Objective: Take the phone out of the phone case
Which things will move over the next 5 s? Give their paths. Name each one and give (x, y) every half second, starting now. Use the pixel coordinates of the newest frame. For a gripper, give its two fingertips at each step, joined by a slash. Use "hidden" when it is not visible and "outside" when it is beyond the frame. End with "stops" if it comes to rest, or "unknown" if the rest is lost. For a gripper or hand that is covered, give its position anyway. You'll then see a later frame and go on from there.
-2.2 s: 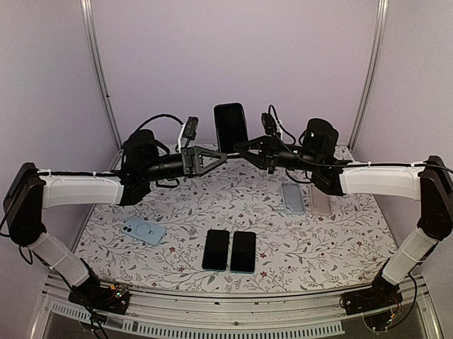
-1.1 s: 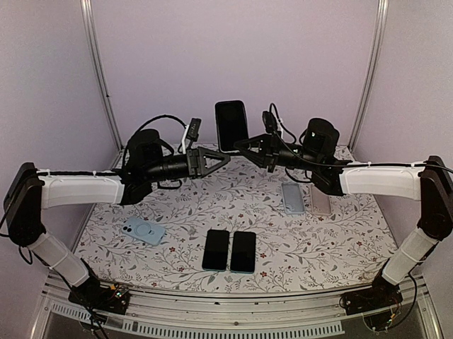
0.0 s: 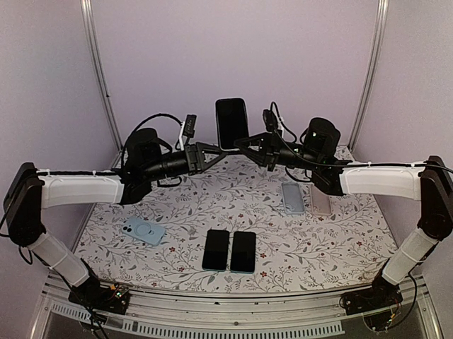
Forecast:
black smartphone: (232, 124) (232, 124) (231, 124) (230, 128) (228, 135) (237, 154) (259, 184) (276, 215) (277, 241) (272, 246) (271, 247)
black phone case: (232, 126) (231, 126) (230, 126) (230, 130) (220, 131) (209, 129) (203, 129) (198, 129) (196, 131) (197, 133) (196, 134)
robot's left gripper: (224, 154)/(226, 151) (223, 149)/(225, 146) (224, 144)/(226, 142) (224, 144)/(224, 143) (219, 149)/(220, 148) (206, 147)/(207, 146) (195, 143)/(196, 142) (193, 146)/(194, 145) (190, 147)/(191, 146) stops
robot's right gripper: (235, 145)/(235, 146) (235, 144)/(235, 146) (234, 145)/(234, 147) (234, 147)/(234, 149) (233, 154)/(233, 155) (234, 162)/(234, 164) (257, 192)/(258, 193) (278, 236)/(280, 237) (278, 256)/(280, 257) (272, 261)/(273, 262) (271, 262)/(273, 263)

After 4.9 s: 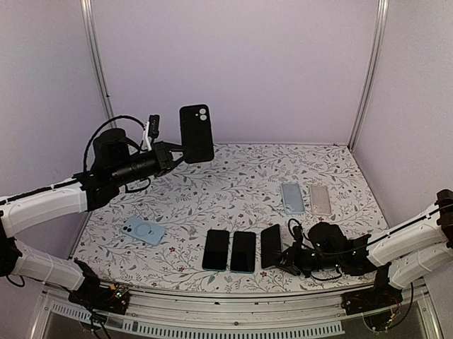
black phone case: (197, 134) (195, 135) (195, 135) (198, 138) (204, 143) (217, 151) (228, 159) (237, 164) (242, 165) (245, 167) (253, 176)
robot's left gripper: (190, 151)/(191, 150) (189, 152)/(190, 151) (188, 151)/(189, 151) (189, 152)/(189, 151) (195, 159)/(196, 159) (207, 166)/(208, 166) (223, 170)/(224, 170) (229, 177)/(230, 176) (234, 179)/(236, 178) (233, 179)/(242, 177) (215, 169)/(231, 164)
robot's right gripper: (271, 262)/(273, 263) (271, 263)/(274, 265) (273, 266)/(277, 269) (275, 265)/(281, 269) (280, 252)/(290, 259) (279, 211)/(291, 220) (264, 166)/(279, 173) (254, 161)/(264, 166) (254, 167)/(256, 168) (256, 170)/(256, 170) (267, 174)/(268, 174)

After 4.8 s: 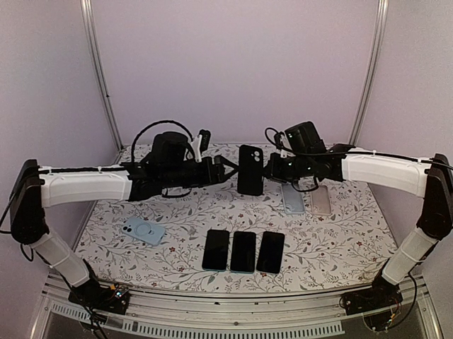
black phone case: (251, 170) (258, 188) (262, 195) (265, 199) stops
phone in light blue case: (144, 231) (144, 231) (144, 231) (144, 231) (144, 231) (144, 231) (144, 231) (144, 231) (144, 231) (145, 230) (153, 219)
robot's left gripper: (222, 173)/(237, 169) (202, 164)/(218, 159) (194, 168)/(209, 162) (192, 170)/(207, 165) (191, 171)/(206, 165) (185, 176)/(201, 168) (151, 200)/(173, 184) (125, 226)/(144, 205) (122, 238)/(140, 217) (127, 234)/(147, 216) (143, 210)/(166, 200)
robot's right gripper: (263, 172)/(264, 172) (270, 188)/(270, 188) (273, 195)/(273, 195) (276, 198)/(277, 199) (275, 197)/(280, 198) (272, 179)/(286, 181) (268, 165)/(291, 167) (265, 161)/(286, 163) (267, 164)/(288, 165) (271, 164)/(293, 165) (276, 164)/(299, 164)

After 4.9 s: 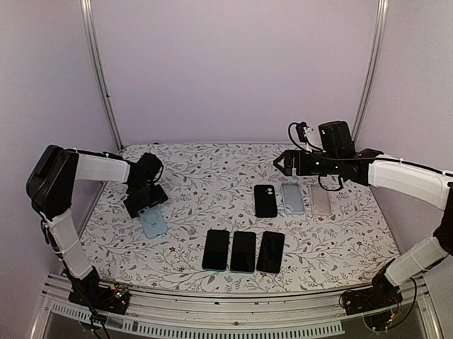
phone in light blue case: (152, 220) (156, 217) (156, 217) (156, 217) (158, 216) (163, 215) (180, 207) (197, 198) (206, 191) (210, 186) (217, 184)
robot's left gripper: (139, 215)/(161, 203) (146, 208)/(170, 201) (147, 208)/(170, 205) (146, 210)/(168, 208) (149, 209)/(167, 206) (155, 208)/(173, 202) (174, 195)/(191, 187) (189, 188)/(206, 177) (197, 181)/(213, 169) (199, 175)/(216, 164) (200, 173)/(219, 158)
robot's right gripper: (275, 163)/(297, 163) (278, 165)/(301, 165) (278, 166)/(300, 166) (277, 167)/(299, 168) (275, 167)/(296, 169) (266, 170)/(283, 172) (228, 189)/(245, 188) (210, 194)/(226, 194) (209, 198)/(222, 198) (214, 197)/(217, 197) (220, 198)/(223, 197)

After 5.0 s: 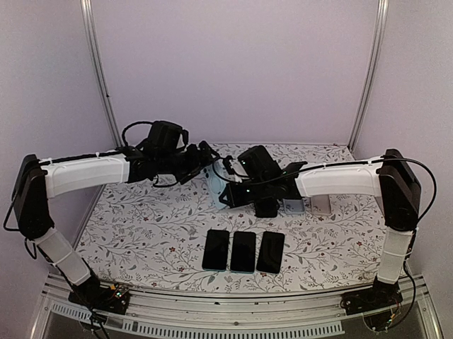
phone in light blue case: (217, 184) (233, 168) (230, 164) (226, 164) (223, 164) (220, 166) (219, 163) (218, 159) (217, 155) (223, 160) (224, 159)
robot's left gripper: (200, 172)/(219, 157) (201, 160)/(216, 142) (201, 151)/(213, 132) (204, 155)/(214, 139) (207, 155)/(212, 148) (208, 157)/(210, 155) (195, 148)/(196, 146) (195, 144)/(196, 142) (203, 142)/(203, 141) (211, 148)/(211, 147) (215, 145)/(214, 142)
robot's right gripper: (222, 198)/(225, 197) (239, 183)/(243, 181) (239, 175)/(242, 173) (237, 171)/(239, 169) (234, 175)/(236, 172) (227, 182)/(242, 165) (219, 194)/(240, 170) (213, 180)/(240, 163) (243, 164)/(255, 162) (238, 173)/(240, 174) (238, 169)/(238, 169)

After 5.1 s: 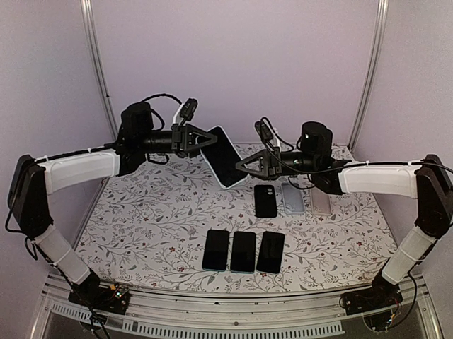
phone in light blue case: (224, 157) (224, 147) (224, 145) (226, 147) (223, 151) (221, 151) (221, 151) (219, 149) (217, 144) (219, 141) (222, 140)
robot's right gripper: (237, 166)/(237, 167) (236, 158)/(236, 159) (235, 156)/(235, 157) (236, 157)/(236, 160) (241, 160)/(242, 164) (244, 163)/(246, 166) (244, 165)/(246, 167) (244, 163)/(246, 165) (244, 161)/(246, 163) (239, 161)/(241, 163) (233, 162)/(235, 165)

